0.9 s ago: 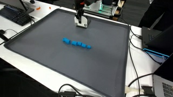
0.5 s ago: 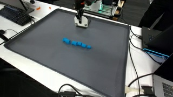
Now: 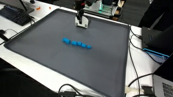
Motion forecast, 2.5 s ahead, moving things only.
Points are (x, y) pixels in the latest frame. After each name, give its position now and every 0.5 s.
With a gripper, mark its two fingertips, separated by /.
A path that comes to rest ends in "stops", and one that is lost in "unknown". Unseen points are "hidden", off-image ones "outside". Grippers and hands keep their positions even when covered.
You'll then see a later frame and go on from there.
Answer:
gripper: (81, 23)/(81, 24) (82, 21)/(80, 24) (81, 17)/(78, 21) (80, 12)/(79, 17) (77, 7)/(80, 12) (76, 4)/(85, 9)

